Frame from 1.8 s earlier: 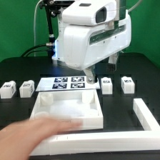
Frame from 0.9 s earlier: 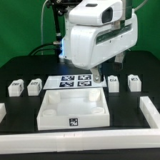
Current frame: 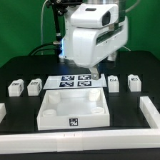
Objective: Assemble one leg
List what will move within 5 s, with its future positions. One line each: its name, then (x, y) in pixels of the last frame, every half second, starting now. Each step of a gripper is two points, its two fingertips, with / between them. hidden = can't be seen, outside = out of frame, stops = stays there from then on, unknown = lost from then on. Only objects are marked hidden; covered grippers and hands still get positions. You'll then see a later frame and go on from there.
white square tabletop: (74, 108) (74, 108) (74, 108) (73, 109) (73, 110) (82, 112) (104, 115) (113, 116) stops
robot gripper: (97, 80)/(111, 68) (78, 91)/(78, 78) (77, 102)/(77, 87) (77, 103)/(77, 91) (77, 101)/(77, 94) (84, 101)/(84, 98) (103, 105)/(102, 101) (111, 107)/(110, 103) (111, 110)/(109, 100) (112, 112)/(107, 97) (113, 101)/(113, 86)

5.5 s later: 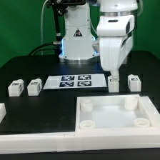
white table leg with tags: (134, 83) (134, 83) (134, 83) (134, 83) (134, 83) (134, 83) (134, 83) (135, 83) (135, 83) (133, 77) (130, 59)
robot gripper: (115, 81)/(123, 68) (121, 78)/(143, 68) (126, 81)/(155, 75) (123, 79)/(152, 75) (123, 80)/(152, 78) (124, 82)/(152, 80) (124, 84)/(152, 83) (127, 84)/(146, 83) (130, 84)/(142, 83) (128, 79)/(141, 77) (123, 59)/(139, 56)

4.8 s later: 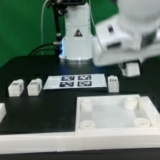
white table leg with tags: (130, 68) (129, 44) (122, 49) (127, 56) (134, 71) (141, 88) (146, 102) (145, 102) (143, 103) (142, 104) (143, 106)
robot gripper: (125, 71)/(140, 69) (120, 40)/(139, 37) (111, 42)/(131, 39) (115, 49)/(137, 45) (122, 64)/(144, 59) (129, 81)/(151, 75) (134, 94)/(156, 87) (133, 94)/(154, 88) (132, 95)/(153, 89) (131, 96)/(151, 90) (132, 99)/(152, 93)

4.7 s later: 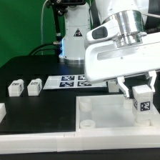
white table leg with tags: (143, 106) (143, 106) (138, 105) (138, 105) (138, 105) (138, 105) (138, 105) (141, 106) (141, 106) (142, 107) (144, 107)
robot gripper: (131, 98)/(152, 92) (132, 99)/(152, 93) (126, 101)/(157, 92) (123, 98)/(157, 89) (121, 95)/(158, 86) (122, 96)/(158, 86) (124, 99)/(159, 90) (132, 99)/(154, 94) (132, 99)/(151, 98) (133, 97)/(148, 100) (134, 95)/(144, 102)

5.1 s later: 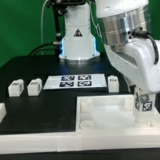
robot gripper: (134, 94)/(144, 102) (130, 92)/(156, 103) (124, 98)/(159, 99) (131, 98)/(155, 98) (134, 96)/(151, 100) (138, 96)/(144, 105) (132, 93)/(153, 105) (126, 96)/(159, 102) (128, 99)/(154, 102) (130, 101)/(148, 103) (134, 100)/(145, 107)

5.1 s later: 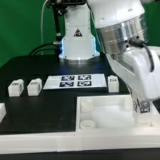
robot gripper: (135, 100)/(144, 108) (134, 98)/(146, 112) (128, 102)/(153, 107) (122, 106)/(159, 102) (126, 103)/(152, 104) (130, 100)/(143, 107) (138, 100)/(143, 108) (135, 100)/(148, 105) (133, 101)/(153, 103) (131, 101)/(155, 101) (131, 100)/(148, 104)

